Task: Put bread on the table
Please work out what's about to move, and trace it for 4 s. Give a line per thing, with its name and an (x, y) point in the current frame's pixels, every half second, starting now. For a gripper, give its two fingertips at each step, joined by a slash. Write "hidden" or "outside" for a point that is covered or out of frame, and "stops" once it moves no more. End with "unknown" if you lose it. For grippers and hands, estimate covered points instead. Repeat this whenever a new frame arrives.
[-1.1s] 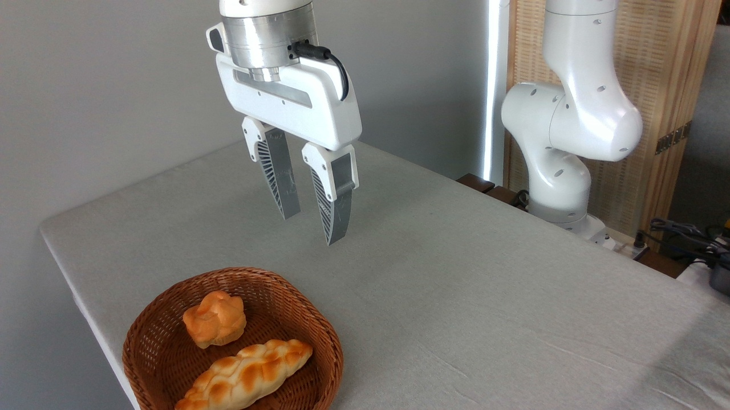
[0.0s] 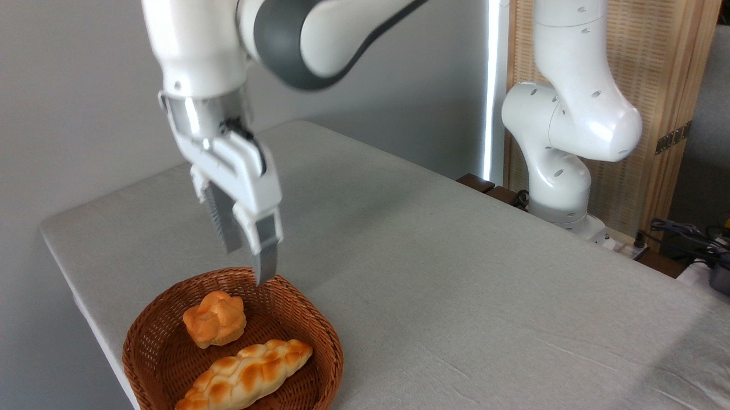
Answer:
round orange bread roll: (214, 319) (214, 319) (210, 318) (252, 293) (294, 268) (336, 243) (344, 255) (353, 262) (357, 263)
robot gripper: (234, 249)/(266, 281) (198, 294)/(235, 323) (192, 306)/(230, 334) (240, 284)/(267, 304) (288, 262)/(303, 274) (336, 239)/(340, 245) (344, 253)/(347, 259) (345, 254)/(351, 268) (306, 230)/(327, 257)

